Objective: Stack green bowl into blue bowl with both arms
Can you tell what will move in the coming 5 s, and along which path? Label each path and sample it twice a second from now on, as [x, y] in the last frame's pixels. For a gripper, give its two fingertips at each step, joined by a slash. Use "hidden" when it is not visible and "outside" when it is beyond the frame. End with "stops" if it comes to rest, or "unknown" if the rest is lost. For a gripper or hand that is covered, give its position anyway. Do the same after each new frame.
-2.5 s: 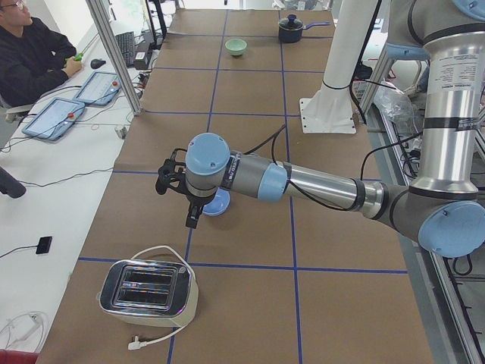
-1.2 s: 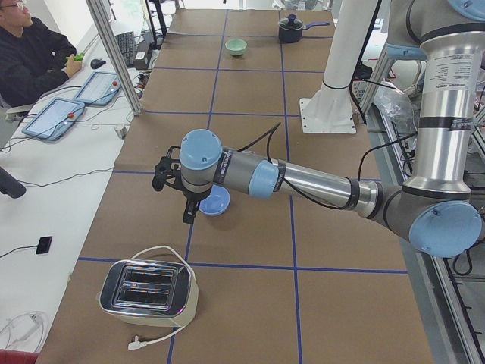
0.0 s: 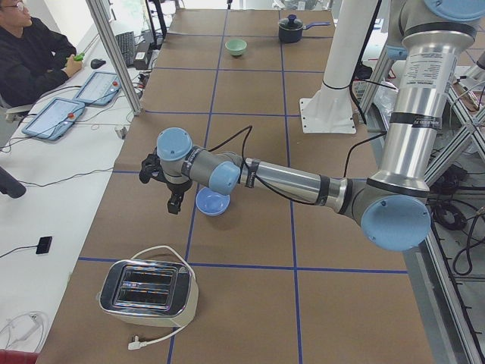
blue bowl: [213, 202] [213, 202] [213, 202] [213, 202] [213, 202] [213, 202] [214, 199] [213, 184] [217, 151] [222, 118] [227, 107]
robot's left gripper: [177, 209]/[186, 186] [178, 214]/[186, 193] [186, 215]/[194, 195] [196, 218]/[204, 199] [201, 220]/[209, 203] [203, 218]/[208, 207] [206, 213]/[207, 212] [208, 200]/[209, 199] [206, 154]/[207, 153] [219, 124]/[219, 123] [229, 118]/[229, 117]
robot's right gripper: [229, 7]/[228, 2] [233, 16]/[231, 10] [232, 19]/[230, 13] [231, 20]/[230, 14] [231, 20]/[229, 14] [231, 20]/[229, 14] [231, 20]/[230, 15] [232, 21]/[231, 16] [235, 27]/[233, 21] [235, 35]/[233, 28] [233, 39]/[231, 32]

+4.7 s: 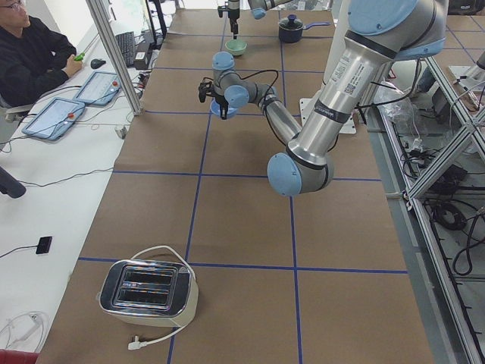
blue bowl: [224, 108] [228, 107] [233, 106] [235, 107] [237, 107] [238, 107] stops
green bowl: [236, 47] [236, 47] [236, 47] [236, 47] [233, 48] [228, 47] [223, 47] [219, 46] [218, 46] [216, 48] [222, 61]
robot's left gripper: [223, 120]/[223, 119] [231, 117]/[231, 116] [233, 117]/[233, 116] [235, 118]/[235, 117] [236, 118]/[236, 117] [239, 117]/[239, 117] [239, 118]/[239, 117] [239, 118]/[239, 117] [239, 120]/[239, 111] [225, 119]/[227, 105] [203, 141]/[209, 123]
robot's right gripper: [235, 36]/[232, 30] [233, 40]/[231, 34] [233, 42]/[231, 36] [233, 42]/[232, 39] [232, 41]/[232, 41] [226, 42]/[226, 42] [221, 40]/[221, 40] [219, 38]/[219, 38] [218, 38]/[218, 37] [217, 40]/[217, 40] [224, 58]/[225, 57]

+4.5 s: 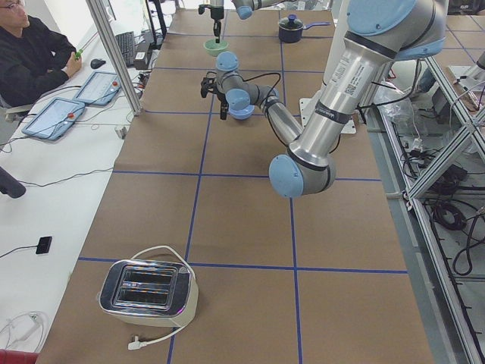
green bowl: [216, 48] [222, 61] [228, 74] [233, 88] [239, 95] [244, 102] [243, 101] [239, 101] stops
robot's left gripper: [224, 119]/[227, 105] [202, 142]/[208, 124] [189, 175]/[199, 155] [186, 196]/[198, 174] [188, 202]/[200, 180] [189, 204]/[202, 182] stops
robot's right gripper: [218, 41]/[218, 41] [225, 58]/[225, 58] [231, 72]/[231, 72] [237, 83]/[237, 83] [245, 91]/[245, 91] [246, 94]/[246, 94] [244, 94]/[245, 93] stops

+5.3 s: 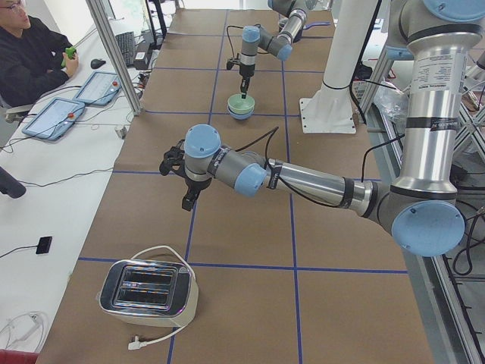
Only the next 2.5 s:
robot's right gripper: [243, 97]/[243, 96] [242, 96]/[242, 95] [234, 91]/[236, 86] [212, 55]/[215, 49] [215, 18]/[214, 12] [224, 3]/outside

